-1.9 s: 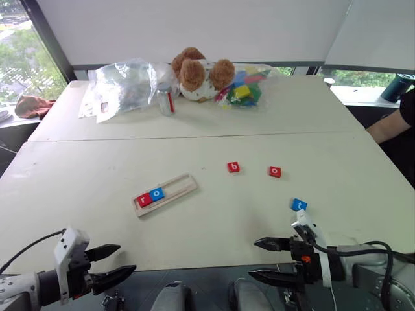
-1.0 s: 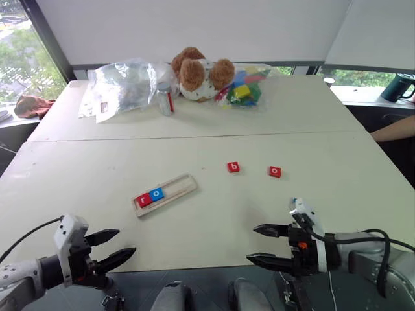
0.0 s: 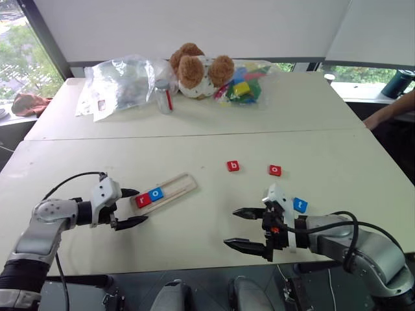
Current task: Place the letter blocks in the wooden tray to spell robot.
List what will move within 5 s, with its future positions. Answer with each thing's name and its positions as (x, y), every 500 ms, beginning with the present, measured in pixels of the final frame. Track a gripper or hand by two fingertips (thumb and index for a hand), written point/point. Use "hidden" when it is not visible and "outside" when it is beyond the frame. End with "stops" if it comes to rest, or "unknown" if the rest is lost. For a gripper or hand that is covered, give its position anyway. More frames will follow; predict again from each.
wooden tray: (164, 195) (167, 195) (184, 198) (196, 200) (206, 201) stops
red letter r block: (144, 200) (146, 200) (162, 200) (175, 199) (185, 198) stops
blue letter o block: (156, 194) (159, 194) (175, 197) (187, 197) (197, 198) stops
red letter b block: (233, 167) (233, 167) (233, 167) (233, 167) (233, 167) (231, 165) (234, 168) (250, 184) (265, 200) stops
left gripper: (140, 192)/(148, 217) (142, 192)/(151, 214) (154, 189)/(159, 213) (153, 182)/(158, 207) (149, 178)/(156, 203) (149, 176)/(160, 200) (153, 174)/(166, 198) (165, 178)/(176, 204) (177, 182)/(186, 209) (185, 187)/(188, 219) (182, 187)/(186, 220)
right gripper: (232, 213)/(223, 241) (235, 210)/(225, 238) (244, 191)/(228, 210) (244, 175)/(223, 187) (239, 163)/(216, 172) (238, 164)/(221, 169) (242, 167)/(228, 169) (260, 180)/(240, 182) (278, 194)/(253, 195) (268, 179)/(259, 203) (265, 185)/(262, 213)
human hand: (362, 122)/(366, 130) (388, 119)/(396, 129) (396, 119)/(404, 130) (392, 117)/(400, 127) (392, 118)/(399, 128) stops

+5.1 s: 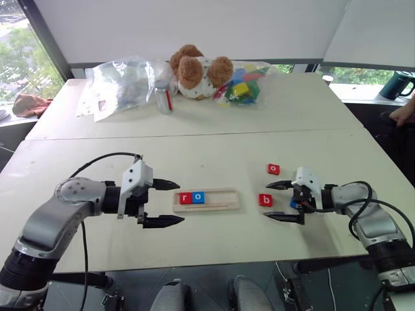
wooden tray: (206, 201) (206, 201) (206, 201) (206, 201) (206, 199) (206, 192) stops
red letter b block: (264, 200) (259, 193) (215, 194) (212, 196) (207, 196) (206, 189) stops
red letter o block: (273, 169) (273, 169) (273, 169) (273, 169) hidden hidden hidden (273, 169) (271, 171) (265, 181) (260, 190)
left gripper: (180, 187)/(185, 219) (169, 180)/(174, 209) (151, 189)/(158, 218) (153, 189)/(162, 218) (155, 186)/(164, 214) (156, 185)/(165, 213) (162, 184)/(171, 212) (179, 179)/(188, 208) (178, 178)/(186, 206) (173, 178)/(181, 205) (167, 178)/(176, 204)
right gripper: (265, 187)/(263, 214) (259, 187)/(256, 200) (214, 186)/(214, 201) (211, 188)/(211, 203) (205, 188)/(204, 205) (202, 183)/(201, 211) (220, 171)/(217, 195) (280, 166)/(257, 169) (277, 169)/(255, 171) (274, 178)/(250, 181) (270, 188)/(245, 190)

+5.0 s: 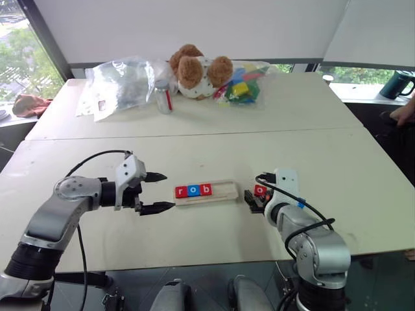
red letter o block: (260, 190) (260, 190) (260, 190) (261, 190) (229, 174) (222, 186) (216, 188) stops
left gripper: (167, 178)/(176, 204) (165, 178)/(171, 205) (171, 186)/(176, 216) (170, 183)/(176, 212) (162, 180)/(170, 207) (159, 185)/(167, 211) (160, 187)/(169, 213) (161, 186)/(171, 211) (163, 184)/(172, 210) (163, 184)/(173, 209) (188, 174)/(195, 203)
right gripper: (270, 188)/(245, 190) (263, 162)/(243, 179) (267, 174)/(263, 199) (262, 184)/(259, 198) (229, 168)/(228, 182) (222, 179)/(222, 192) (215, 181)/(216, 194) (212, 174)/(216, 198) (215, 167)/(220, 194) (215, 165)/(219, 191) (289, 155)/(264, 160)

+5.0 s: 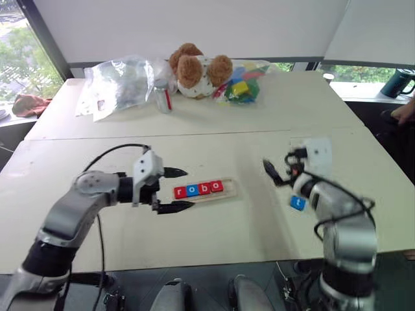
blue letter t block: (298, 203) (298, 203) (296, 199) (264, 184) (255, 189) (255, 189) (255, 189) (252, 188) (230, 182) stops
left gripper: (188, 174)/(195, 203) (200, 185)/(204, 216) (197, 187)/(202, 216) (191, 185)/(197, 213) (179, 184)/(186, 211) (161, 183)/(169, 209) (158, 185)/(166, 211) (156, 184)/(164, 210) (158, 186)/(165, 212) (159, 185)/(167, 211) (160, 185)/(168, 211)
right gripper: (289, 155)/(264, 160) (309, 203)/(285, 202) (303, 201)/(288, 198) (271, 184)/(255, 186) (262, 182)/(239, 190) (261, 171)/(250, 194) (254, 178)/(252, 199) (251, 181)/(250, 195) (229, 176)/(230, 189) (228, 178)/(230, 190) (225, 175)/(228, 193)

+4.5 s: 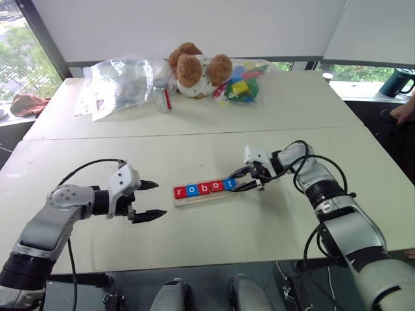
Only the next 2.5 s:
left gripper: (159, 185)/(167, 211) (160, 185)/(168, 211) (161, 184)/(170, 210) (163, 183)/(172, 209) (157, 186)/(167, 210) (145, 190)/(158, 213)
right gripper: (228, 178)/(230, 190) (225, 175)/(228, 193) (221, 172)/(225, 196) (224, 166)/(229, 192) (237, 163)/(239, 188) (259, 162)/(255, 187)

